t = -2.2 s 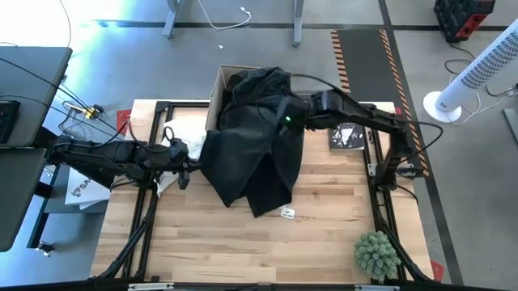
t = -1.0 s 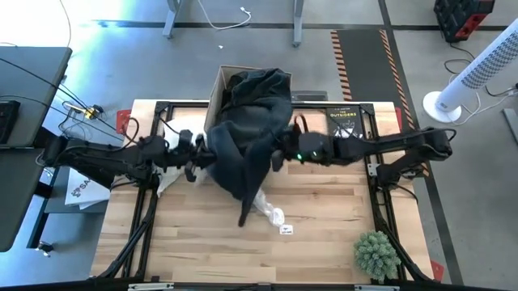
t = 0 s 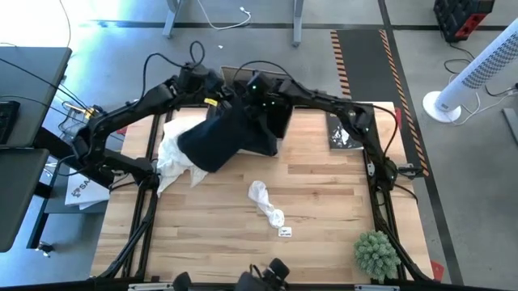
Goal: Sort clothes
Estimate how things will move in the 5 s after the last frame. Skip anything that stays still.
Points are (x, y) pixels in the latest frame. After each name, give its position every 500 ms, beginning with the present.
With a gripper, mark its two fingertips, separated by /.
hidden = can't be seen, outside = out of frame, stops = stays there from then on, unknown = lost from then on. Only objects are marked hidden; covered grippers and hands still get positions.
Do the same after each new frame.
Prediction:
dark garment: (235, 128) (244, 133) (253, 139) (261, 144) (261, 143) (261, 143) (263, 140) (265, 137) (263, 136) (257, 124) (264, 116)
grey fabric bin: (250, 112) (256, 115) (262, 118) stops
white sock with tag: (266, 206) (267, 206) (267, 206) (269, 204) (279, 197) (288, 190) (293, 185) (297, 179) stops
robot's left gripper: (234, 95)/(234, 95) (217, 112)/(217, 112) (202, 156)/(202, 156) (196, 176)/(196, 176) (215, 181)/(215, 181) (238, 179)/(238, 179) (218, 166)/(218, 166) (216, 176)/(216, 176) (227, 182)/(227, 182) (217, 176)/(217, 176) (209, 172)/(209, 172)
robot's right gripper: (253, 116)/(260, 111) (264, 112)/(270, 105) (284, 139)/(288, 129) (323, 158)/(332, 151) (283, 141)/(290, 134) (265, 123)/(272, 119) (265, 112)/(273, 105) (291, 187)/(297, 179) (269, 177)/(272, 173) (242, 126)/(242, 126) (274, 88)/(274, 88)

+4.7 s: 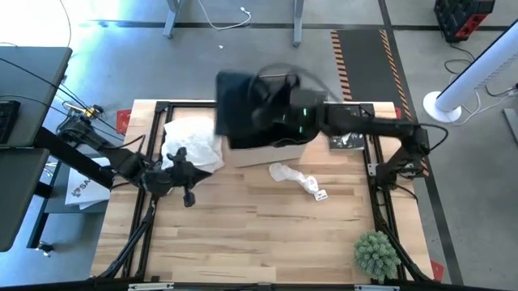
dark garment: (259, 113) (267, 117) (262, 120) (262, 119) (262, 119) (264, 119) (264, 121) (265, 123) stops
robot's left gripper: (211, 173)/(211, 173) (209, 172)/(209, 172) (209, 172)/(209, 172) (209, 174)/(209, 174) (209, 173)/(209, 173) (209, 172)/(209, 172) (209, 173)/(209, 173) (209, 173)/(209, 173) (209, 172)/(209, 172) (210, 171)/(210, 171) (222, 177)/(222, 177)
robot's right gripper: (255, 86)/(256, 86) (266, 114)/(266, 114) (259, 117)/(260, 117) (281, 130)/(287, 124) (271, 127)/(275, 123) (278, 140)/(283, 136) (269, 108)/(274, 103) (259, 119)/(264, 116) (254, 113)/(258, 110) (267, 111)/(272, 107) (257, 99)/(262, 96)

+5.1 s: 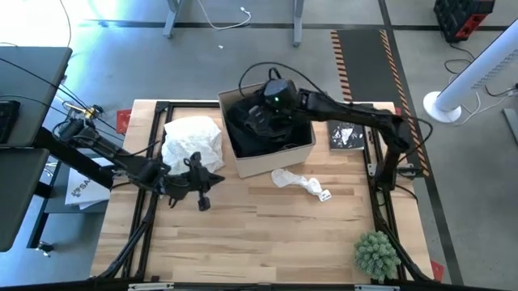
dark garment: (268, 125) (268, 124) (268, 123) (258, 112) (253, 106) (256, 108) (259, 111) stops
grey fabric bin: (268, 128) (268, 128) (268, 128) (259, 116) (254, 111) (256, 113) (260, 118) stops
white sock with tag: (299, 182) (299, 182) (299, 182) (299, 182) (299, 182) (299, 182) (299, 182) (299, 182) (298, 182) (295, 183) (287, 171)
robot's left gripper: (225, 178)/(225, 178) (230, 159)/(230, 159) (207, 136)/(207, 136) (210, 154)/(210, 154) (211, 153)/(212, 153) (209, 125)/(209, 125) (216, 112)/(216, 112) (199, 106)/(199, 106) (194, 131)/(194, 132) (196, 134)/(196, 134) (197, 142)/(197, 142)
robot's right gripper: (256, 100)/(261, 96) (266, 163)/(270, 156) (264, 194)/(267, 188) (250, 155)/(254, 152) (252, 161)/(255, 156) (284, 120)/(289, 117) (281, 144)/(285, 140) (286, 133)/(290, 128) (297, 188)/(302, 183) (293, 185)/(299, 179) (285, 194)/(285, 194)

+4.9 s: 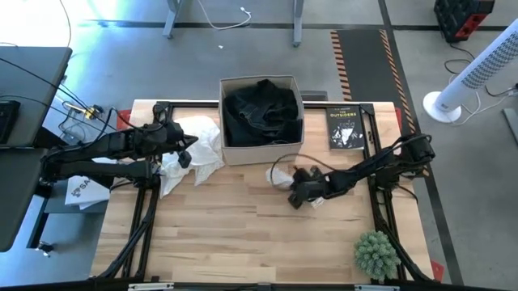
white sock with tag: (293, 184) (261, 122) (265, 106) (264, 103) (262, 113) (260, 126) (260, 125) (260, 125) (260, 125) (260, 125) hidden
large white garment: (192, 148) (192, 148) (192, 148) (192, 148) (192, 148) (192, 148) (193, 149) (191, 127) (227, 112) (262, 97) (261, 104)
robot's left gripper: (197, 138)/(197, 138) (196, 148)/(196, 148) (196, 149)/(196, 149) (191, 139)/(191, 139) (192, 140)/(195, 144) (179, 136)/(185, 140) (190, 143)/(190, 143) (194, 91)/(194, 91) (225, 19)/(225, 19) (259, 46)/(259, 46) (252, 112)/(252, 112)
robot's right gripper: (291, 186)/(292, 185) (256, 134)/(256, 134) (267, 102)/(270, 99) (262, 110)/(267, 103) (260, 110)/(266, 102) (267, 107)/(277, 98) (259, 132)/(267, 121) (269, 166)/(278, 154) (278, 167)/(288, 156) (280, 167)/(291, 156) (283, 167)/(294, 157)

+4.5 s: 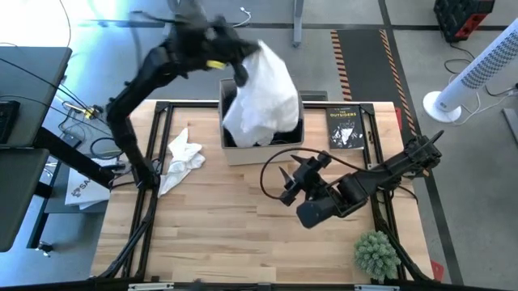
large white garment: (262, 97) (261, 104) (261, 111) (260, 117) stops
robot's left gripper: (259, 46)/(259, 46) (252, 112)/(252, 112) (233, 93)/(235, 97) (212, 107)/(214, 110) (209, 118)/(211, 122) (248, 116)/(250, 119) (241, 112)/(243, 114) (231, 101)/(234, 104) (192, 128)/(194, 131) (181, 151)/(184, 153) (183, 156)/(188, 160)
robot's right gripper: (280, 167)/(291, 156) (283, 167)/(294, 157) (267, 128)/(277, 119) (250, 118)/(257, 110) (248, 119)/(255, 112) (262, 136)/(268, 129) (260, 127)/(266, 123) (249, 97)/(257, 92) (256, 101)/(264, 96) (247, 115)/(253, 104) (242, 146)/(247, 132)

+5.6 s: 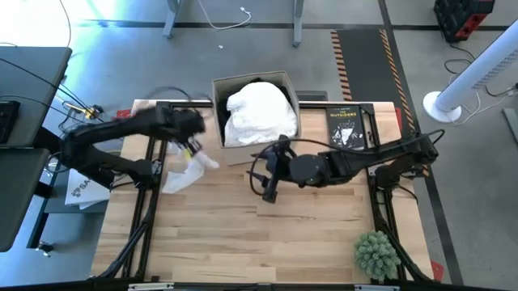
small white cloth: (195, 154) (209, 66) (239, 101) (243, 111) (241, 114) (250, 109) stops
plain white sock: (184, 177) (184, 177) (184, 177) (184, 177) (184, 177) (184, 177) (184, 177) (184, 177) (188, 172) (223, 117) (250, 83)
robot's left gripper: (185, 131)/(185, 131) (204, 55)/(204, 55) (246, 103)/(246, 104) (241, 100)/(243, 105) (195, 82)/(199, 89) (185, 112)/(188, 118) (190, 146)/(194, 150) (186, 168)/(190, 172) (195, 172)/(196, 172) (218, 117)/(218, 117) (249, 90)/(249, 90)
robot's right gripper: (247, 170)/(251, 155) (250, 168)/(256, 153) (262, 163)/(271, 151) (270, 137)/(282, 127) (234, 120)/(240, 111) (256, 119)/(263, 113) (258, 111)/(266, 103) (248, 139)/(253, 127) (254, 166)/(259, 152) (282, 160)/(293, 150) (282, 158)/(294, 148)

